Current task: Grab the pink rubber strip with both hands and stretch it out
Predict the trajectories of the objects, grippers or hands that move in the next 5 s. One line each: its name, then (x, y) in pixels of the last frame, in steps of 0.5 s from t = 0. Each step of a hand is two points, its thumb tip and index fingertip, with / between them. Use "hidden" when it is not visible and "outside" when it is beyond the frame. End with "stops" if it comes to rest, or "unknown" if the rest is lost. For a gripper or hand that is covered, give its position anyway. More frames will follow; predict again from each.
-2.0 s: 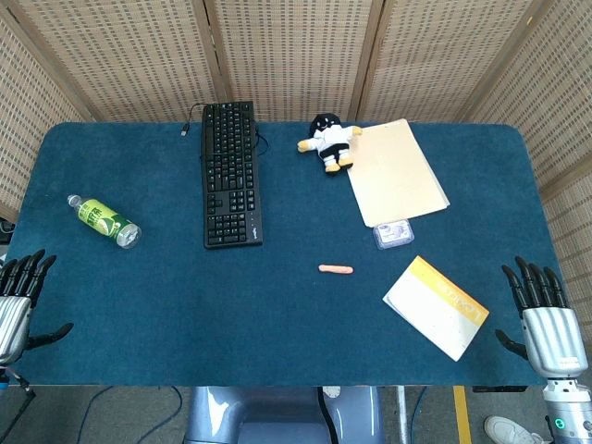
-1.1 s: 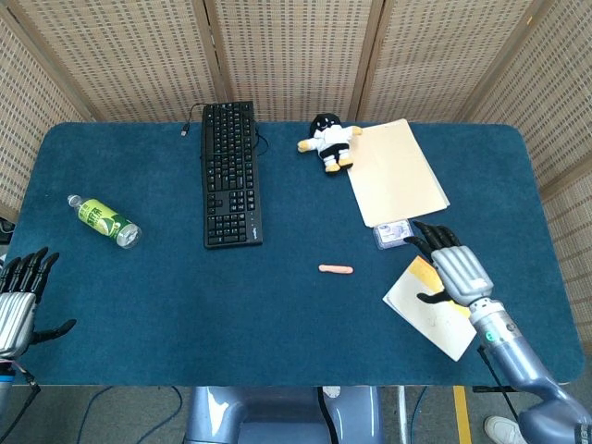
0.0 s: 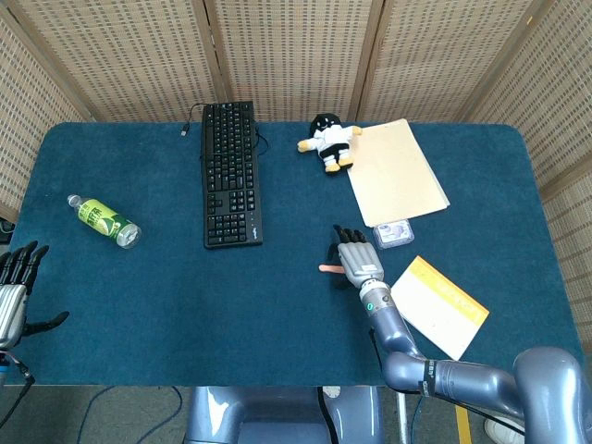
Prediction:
pink rubber strip: (336, 269) (336, 269) (336, 269) (333, 270) (330, 269) (297, 259) (240, 260) (224, 269) (229, 267) stops
left hand: (68, 313)/(48, 246) (68, 313)/(48, 246) (68, 313)/(49, 246) (68, 313)/(49, 246) (68, 313)/(49, 246) (73, 307)/(52, 240) (109, 281)/(109, 217) (166, 275)/(183, 235) (201, 278)/(211, 250) (217, 278)/(227, 254) (225, 276)/(233, 260)
right hand: (333, 280)/(329, 258) (337, 277)/(335, 263) (339, 276)/(338, 265) (334, 276)/(334, 265) (332, 274)/(332, 265) (301, 265)/(300, 254) (245, 265)/(243, 254) (229, 274)/(227, 264) (233, 272)/(231, 262) stops

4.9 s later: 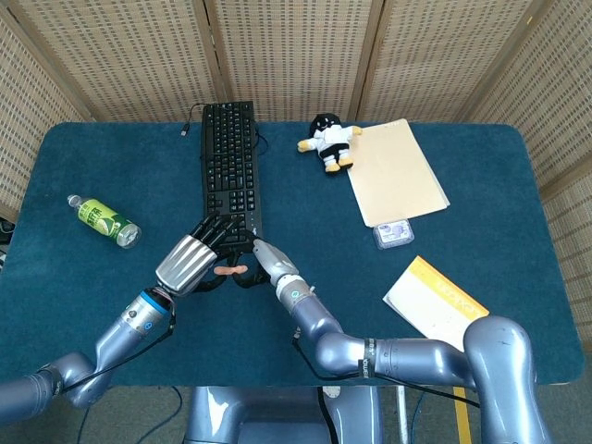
pink rubber strip: (230, 270) (233, 271) (236, 271) (240, 269) (247, 266) (252, 262) (246, 248) (227, 228) (204, 203) (200, 192) (255, 208)
left hand: (225, 277)/(233, 259) (227, 276)/(230, 265) (228, 276)/(231, 266) (231, 275)/(233, 266) (231, 271)/(234, 263) (223, 262)/(226, 254) (195, 238)/(198, 228) (146, 202)/(145, 191) (67, 168)/(66, 156) (17, 161)/(14, 150) (11, 165)/(8, 155)
right hand: (235, 276)/(234, 265) (238, 276)/(237, 265) (240, 276)/(239, 266) (245, 274)/(244, 264) (257, 272)/(256, 261) (274, 270)/(273, 260) (291, 270)/(291, 259) (306, 265)/(306, 254) (337, 251)/(337, 240) (378, 235)/(378, 225) (432, 240)/(433, 229)

